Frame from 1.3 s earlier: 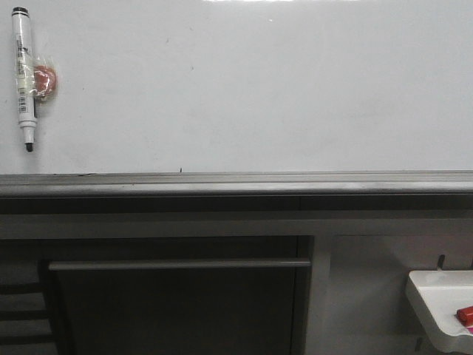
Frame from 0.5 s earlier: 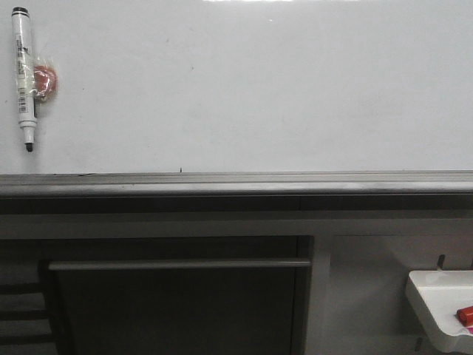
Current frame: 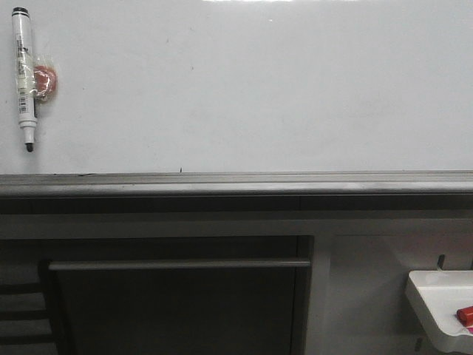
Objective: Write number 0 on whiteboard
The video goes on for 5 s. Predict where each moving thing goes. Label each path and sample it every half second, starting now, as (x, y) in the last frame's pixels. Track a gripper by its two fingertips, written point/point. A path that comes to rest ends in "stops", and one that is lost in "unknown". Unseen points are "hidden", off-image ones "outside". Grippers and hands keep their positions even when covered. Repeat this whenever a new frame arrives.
white marker with taped red magnet: (28, 78) (28, 78) (28, 78) (28, 78) (28, 78) (28, 78) (28, 77) (42, 71) (104, 26) (115, 32) (116, 35)
left gripper: outside outside outside outside outside (56, 98)/(16, 80) (54, 107)/(23, 97) (62, 112)/(40, 108) (110, 79)/(87, 67) (102, 95)/(79, 59) (99, 100)/(77, 58)
right gripper: outside outside outside outside outside outside outside outside outside (442, 13)/(455, 0) (210, 3)/(251, 0)

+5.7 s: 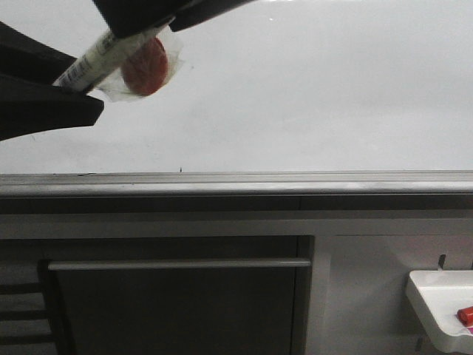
white marker with taped red magnet: (116, 53) (112, 67) (114, 65) (166, 40) (201, 35) (216, 34) (211, 32) (198, 33) (232, 10) (220, 105) (198, 68)
left gripper: (99, 112)/(78, 72) (95, 125)/(74, 87) (93, 126)/(73, 88) (48, 65)/(21, 36) outside outside outside outside outside outside outside
right gripper: (109, 22)/(170, 21) (108, 46)/(146, 43) (132, 31)/(158, 31) (182, 11)/(200, 13) (216, 10)/(230, 12) (229, 11)/(242, 13) (223, 10)/(235, 12) (207, 12)/(220, 14) (244, 0)/(256, 0) (234, 80)/(250, 83) (217, 40)/(234, 44)

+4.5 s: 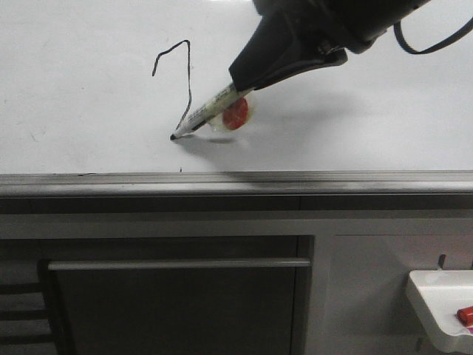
white marker with taped red magnet: (220, 105) (198, 68) (176, 32) (205, 73) (183, 72) (146, 67) (108, 62) (78, 61) (74, 74) (73, 80) (74, 80)
left gripper: outside outside outside (118, 78)/(98, 37) (174, 122)/(158, 85) (144, 111)/(131, 69) (113, 100)/(103, 54) (88, 93)/(82, 43) (86, 104)/(85, 53) (88, 108)/(86, 58) (92, 104)/(86, 59)
right gripper: (234, 80)/(250, 83) (217, 40)/(234, 44) (200, 0)/(217, 4) (223, 38)/(239, 41) (197, 37)/(216, 40) outside outside outside outside outside outside

